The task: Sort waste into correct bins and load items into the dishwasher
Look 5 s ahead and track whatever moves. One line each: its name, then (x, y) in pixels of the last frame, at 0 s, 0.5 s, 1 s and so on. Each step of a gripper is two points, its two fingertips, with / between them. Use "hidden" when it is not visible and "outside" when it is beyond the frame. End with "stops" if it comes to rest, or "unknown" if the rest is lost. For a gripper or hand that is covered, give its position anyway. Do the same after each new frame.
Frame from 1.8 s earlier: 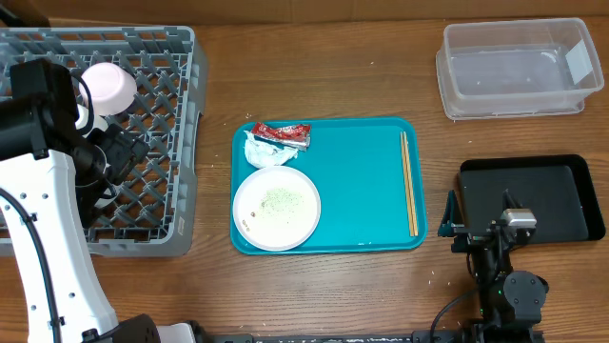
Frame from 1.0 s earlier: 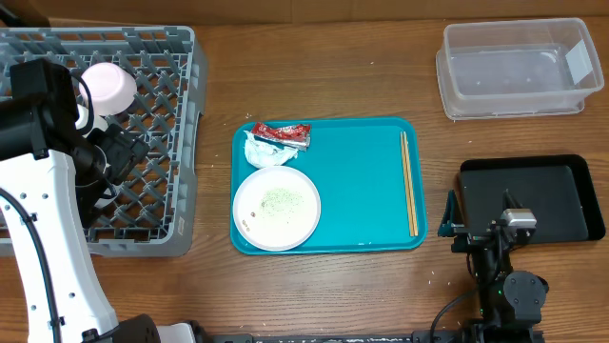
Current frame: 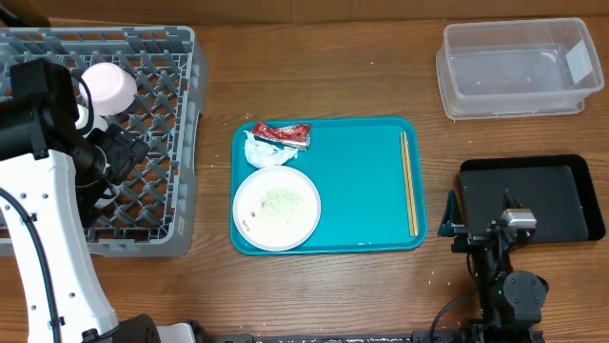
wooden chopstick: (406, 184) (406, 184) (406, 184) (406, 184) (406, 184) (406, 184) (406, 184) (406, 184) (406, 184) (399, 175) (380, 153)
robot's right gripper: (452, 191)/(504, 192) (447, 192)/(497, 190) (415, 237)/(422, 206) (453, 185)/(476, 173) (413, 147)/(457, 155) (396, 167)/(421, 168) (406, 169)/(420, 170) (403, 186)/(417, 186) (393, 182)/(408, 181) (394, 189)/(409, 187) (394, 191)/(406, 190)

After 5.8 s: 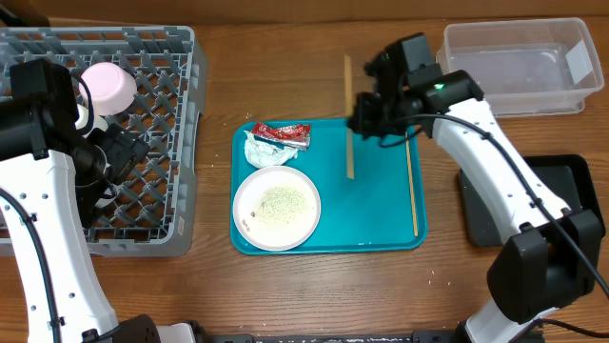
wooden chopstick: (349, 117) (223, 124) (174, 150) (161, 162) (157, 179) (162, 186) stops
robot's right gripper: (348, 125)/(348, 125) (224, 126)/(224, 126) (174, 158)/(174, 158) (164, 166)/(164, 166) (157, 176)/(157, 176) (156, 179)/(180, 182) (282, 107)/(313, 115) (378, 151)/(411, 159) (388, 167)/(415, 171) (389, 173)/(418, 176) (393, 170)/(418, 174)

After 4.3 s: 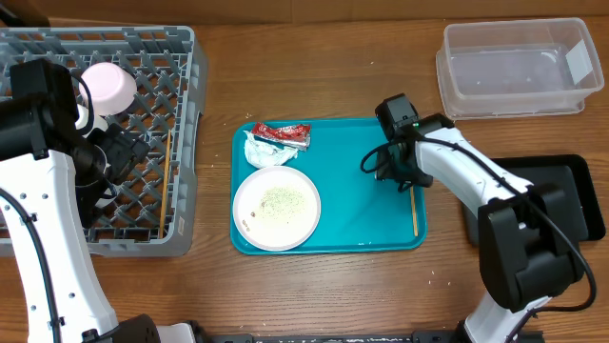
wooden chopstick: (411, 184) (411, 184) (411, 184) (406, 185) (396, 171) (288, 126) (177, 161) (168, 176) (164, 188) stops
robot's right gripper: (388, 174)/(416, 177) (395, 169)/(421, 174) (392, 171)/(417, 174) (397, 180)/(410, 181) (395, 162)/(395, 162) (286, 115)/(286, 115) (173, 154)/(173, 154) (170, 171)/(172, 171) (160, 179)/(169, 181) (190, 169)/(200, 170) (328, 95)/(385, 112)

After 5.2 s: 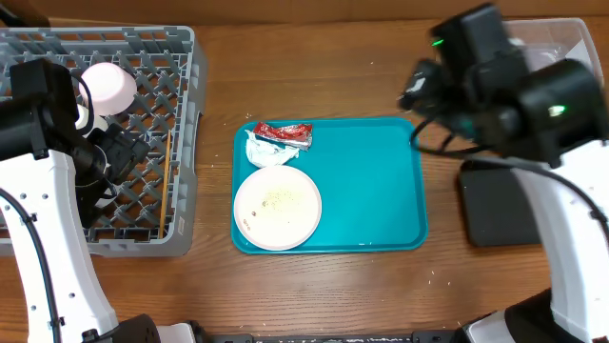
robot's left gripper: (103, 210)/(140, 162) (103, 210)/(139, 162) (103, 210)/(139, 162) (120, 206)/(153, 156) (218, 176)/(268, 161) (242, 150)/(293, 143) (261, 152)/(288, 149) (267, 155)/(286, 153) (269, 152)/(291, 149) (280, 155)/(306, 154) (295, 178)/(325, 179)
robot's right gripper: (419, 92)/(477, 119) (473, 81)/(530, 113) (473, 81)/(530, 113) (512, 80)/(571, 113) (607, 90)/outside stops

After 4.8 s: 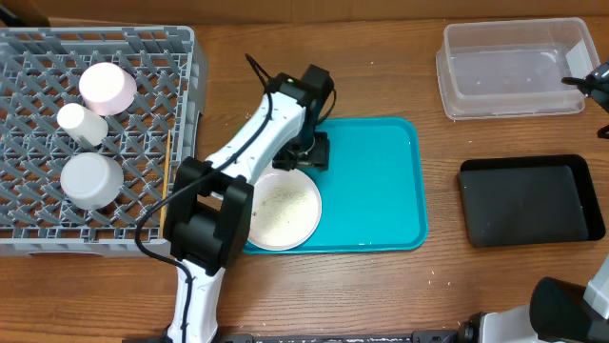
robot's left gripper: (290, 169)/(319, 169) (312, 197)/(350, 203) (314, 216)/(355, 224) (303, 204)/(340, 206) (276, 182)/(319, 180) (105, 154)/(154, 116) (43, 182)/(82, 132) stops
robot's right gripper: outside outside outside outside outside outside (589, 70)/outside (386, 107)/(433, 121) (246, 233)/(283, 211) (229, 237)/(253, 224) (238, 236)/(252, 228)

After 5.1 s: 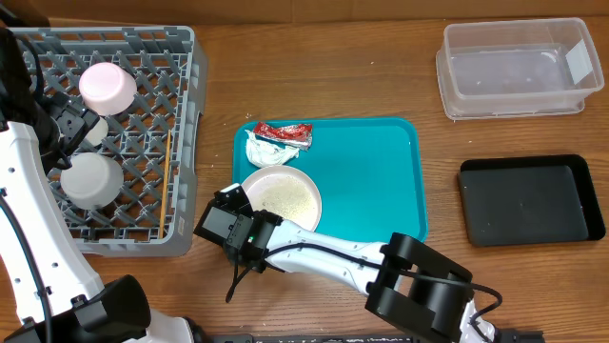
white plate with rice: (278, 208) (281, 206) (308, 195) (308, 195) (312, 198) (332, 197) (390, 182) (458, 152) (524, 142) (550, 154) (535, 157)
robot's right gripper: (238, 236)/(252, 228) (250, 235)/(262, 229) (274, 217)/(283, 214) (268, 218)/(277, 216) (275, 214)/(275, 214) (298, 211)/(298, 211) (347, 189)/(347, 189) (391, 138)/(391, 138) (494, 112)/(494, 112) (525, 115)/(526, 115) (524, 122)/(525, 123)

